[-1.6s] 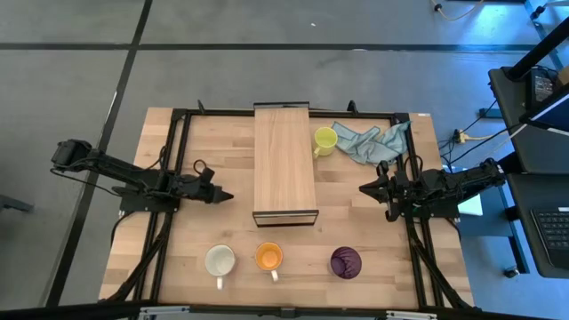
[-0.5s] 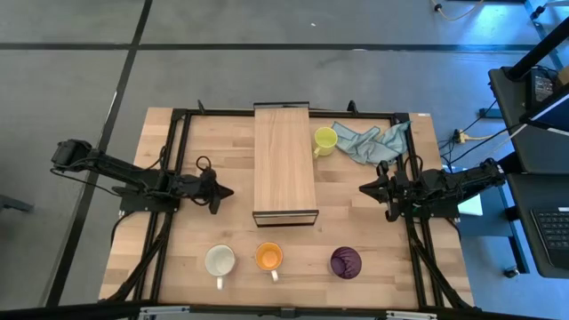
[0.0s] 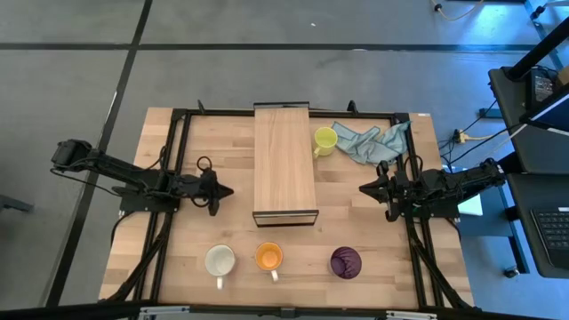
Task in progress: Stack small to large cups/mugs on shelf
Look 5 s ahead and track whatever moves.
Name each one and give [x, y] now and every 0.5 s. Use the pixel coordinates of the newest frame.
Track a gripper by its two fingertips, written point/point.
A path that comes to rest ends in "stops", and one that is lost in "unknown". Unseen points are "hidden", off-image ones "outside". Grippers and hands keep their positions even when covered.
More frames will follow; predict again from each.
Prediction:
robot's left gripper: [234, 191]/[234, 192] [237, 180]/[238, 180] [238, 179]/[238, 180] [238, 189]/[238, 190] [242, 189]/[242, 190] [244, 180]/[244, 182] [242, 168]/[242, 169] [244, 182]/[244, 184] [239, 193]/[239, 194] [240, 189]/[240, 191] [244, 188]/[244, 188]

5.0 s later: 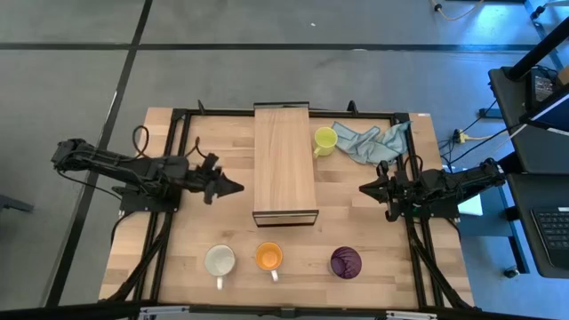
robot's left gripper: [244, 188]/[244, 188] [245, 178]/[244, 179] [237, 196]/[237, 197] [222, 214]/[223, 216] [212, 242]/[212, 243] [215, 244]/[216, 245] stops

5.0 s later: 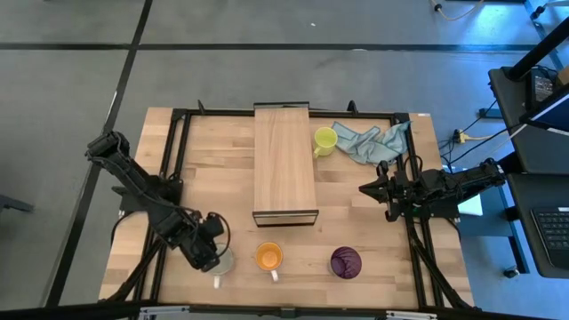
white mug: [219, 261] [221, 257] [224, 253] [224, 246] [224, 245] [224, 244] [224, 245] [223, 233] [228, 202] [241, 180] [256, 170]
robot's left gripper: [213, 242]/[216, 249] [215, 244]/[217, 249] [222, 238]/[223, 239] [223, 232]/[223, 232] [223, 228]/[223, 229] [222, 230]/[222, 230] [222, 229]/[222, 230] [220, 222]/[220, 223] [225, 179]/[225, 180] [230, 164]/[231, 165] [252, 157]/[252, 158]

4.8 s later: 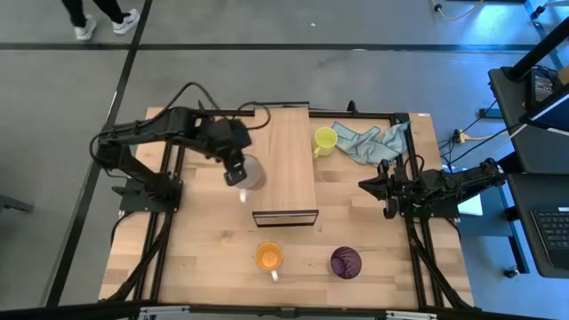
white mug: [249, 173] [266, 165] [275, 146] [275, 149] [269, 169] [276, 171] [276, 169] [277, 167] [278, 166] stops
robot's left gripper: [245, 158]/[245, 159] [263, 149]/[264, 150] [270, 131]/[270, 132] [270, 131]/[270, 131] [268, 152]/[268, 153] [274, 154]/[274, 155] [275, 153]/[275, 155] [274, 152]/[275, 155] [279, 152]/[280, 154] [280, 151]/[280, 154] [281, 146]/[282, 150]
robot's right gripper: [359, 185]/[359, 184] [359, 189]/[359, 187] [362, 199]/[361, 197] stops

